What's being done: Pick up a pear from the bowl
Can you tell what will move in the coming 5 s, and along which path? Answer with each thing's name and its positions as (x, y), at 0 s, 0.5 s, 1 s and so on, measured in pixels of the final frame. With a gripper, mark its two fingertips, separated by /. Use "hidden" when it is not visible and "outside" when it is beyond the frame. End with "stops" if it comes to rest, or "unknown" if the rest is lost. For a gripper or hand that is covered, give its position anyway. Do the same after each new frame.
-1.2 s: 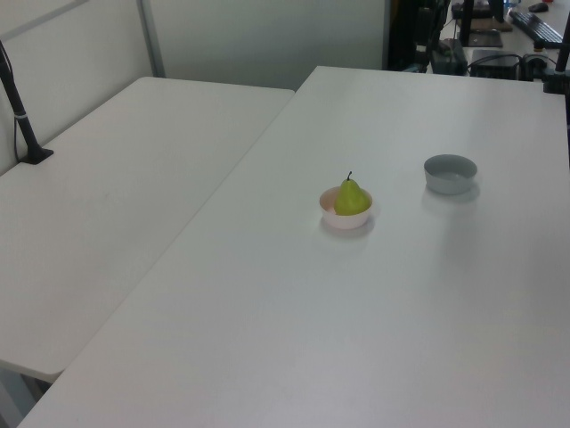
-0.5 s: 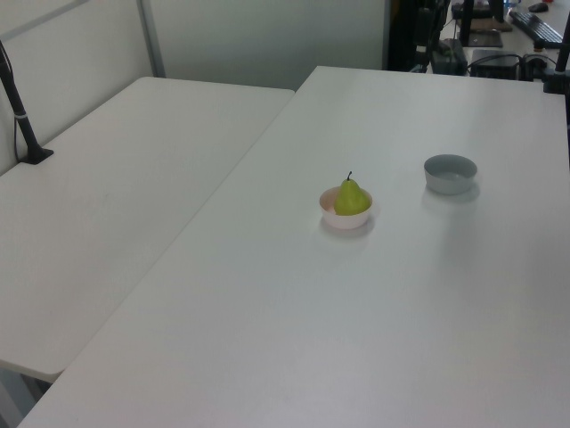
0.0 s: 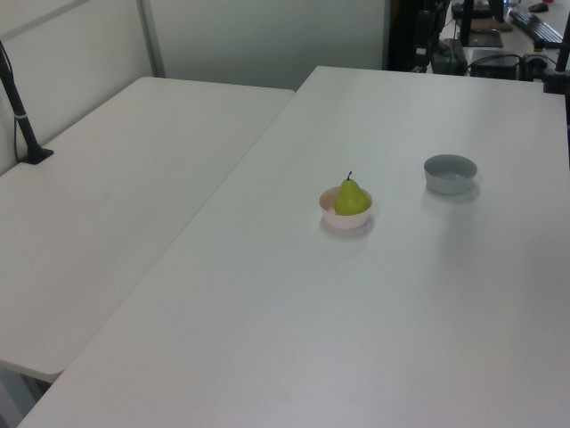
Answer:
green pear: (351, 200) (351, 200) (351, 200) (351, 200) (351, 200) (351, 200) (351, 200) (351, 200) (351, 199) (348, 189) (350, 164)
gripper: (431, 53)/(420, 66) (408, 72)/(406, 87) (375, 113)/(364, 130) (360, 153)/(348, 172) (354, 175)/(342, 196) (349, 189)/(340, 208) (346, 193)/(340, 207) (346, 193)/(340, 207) (346, 193)/(340, 207) (343, 180)/(336, 193) (343, 156)/(336, 169)

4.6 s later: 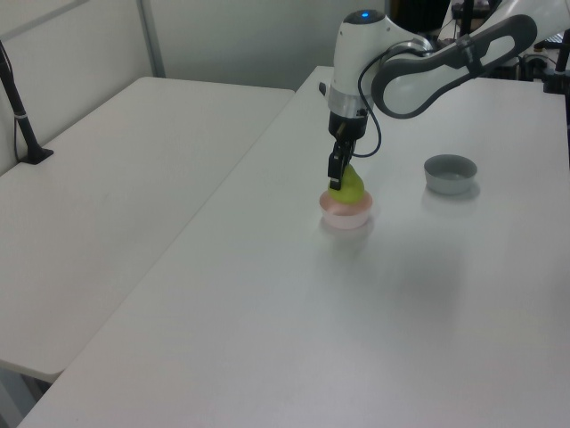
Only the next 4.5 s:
green pear: (346, 185) (351, 156) (375, 124) (402, 108) (409, 114) (404, 128) stops
gripper: (342, 175)/(335, 188) (346, 147)/(339, 160) (369, 114)/(363, 126) (398, 94)/(394, 105) (408, 109)/(405, 119) (400, 119)/(396, 129) (399, 124)/(395, 134) (398, 111)/(392, 127) (410, 73)/(404, 88) (446, 35)/(441, 51)

